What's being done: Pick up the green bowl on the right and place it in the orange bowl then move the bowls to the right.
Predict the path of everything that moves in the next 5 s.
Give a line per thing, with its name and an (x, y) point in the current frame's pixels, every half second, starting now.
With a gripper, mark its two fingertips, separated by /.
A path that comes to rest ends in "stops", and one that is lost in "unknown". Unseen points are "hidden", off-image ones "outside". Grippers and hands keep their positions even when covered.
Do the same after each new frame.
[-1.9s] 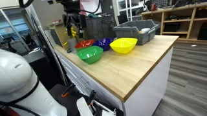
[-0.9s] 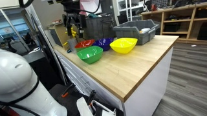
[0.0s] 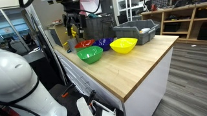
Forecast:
bright green bowl: (90, 54) (90, 54) (90, 54) (90, 54) (90, 54) (90, 54) (90, 54) (90, 54) (91, 53) (91, 50) (87, 43)
gripper: (81, 38)/(71, 36) (83, 37)/(72, 35) (90, 36)/(81, 34) (100, 38)/(91, 35) (106, 43)/(98, 40) (106, 48)/(99, 45) (105, 52)/(98, 48) (106, 54)/(100, 52) (104, 54)/(103, 53) (102, 52)/(102, 51) (98, 44)/(97, 44)

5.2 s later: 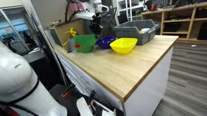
bright green bowl: (86, 40) (86, 35) (87, 36) (87, 38) (87, 39) (86, 40) (85, 43) (85, 44) stops
gripper: (97, 39)/(97, 39) (98, 33)/(97, 32) (97, 36)/(96, 36) (94, 40)/(94, 39) (92, 40)/(91, 40) (89, 42)/(89, 42) (88, 45)/(87, 44) (90, 45)/(87, 41) (94, 43)/(90, 38) (95, 46)/(91, 41) (92, 40)/(88, 35)

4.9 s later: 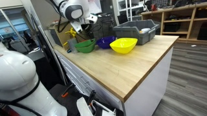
bright green bowl: (85, 45) (85, 45) (85, 45) (85, 45) (85, 45) (85, 45) (85, 45) (85, 45) (83, 46) (87, 50) (85, 52)
orange bowl: (85, 46) (85, 46) (85, 46) (85, 46) (85, 46) (85, 46) (85, 46) (85, 46) (83, 47) (87, 51) (85, 53)
darker green bowl: (85, 47) (85, 47) (85, 47) (85, 47) (85, 47) (85, 47) (85, 47) (85, 48) (84, 49) (88, 53) (85, 55)
gripper: (92, 41)/(88, 36) (90, 42)/(86, 37) (91, 49)/(87, 43) (91, 51)/(87, 46) (90, 47)/(86, 41) (89, 49)/(85, 43) (89, 51)/(85, 45) (89, 50)/(88, 48) (91, 49)/(91, 49) (96, 52)/(95, 51) (94, 56)/(94, 55)

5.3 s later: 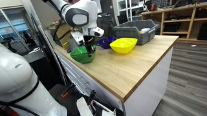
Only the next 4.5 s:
bright green bowl: (83, 53) (81, 51) (80, 50) stops
orange bowl: (83, 54) (82, 52) (80, 51) stops
darker green bowl: (83, 56) (82, 54) (81, 52) stops
gripper: (91, 57)/(90, 56) (86, 56)/(86, 55) (86, 54)/(86, 53) (93, 46)/(88, 43) (101, 31)/(94, 28) (112, 32)/(104, 30) (122, 35)/(115, 32) (125, 38)/(119, 34) (119, 32)/(114, 30) (104, 19)/(99, 19)

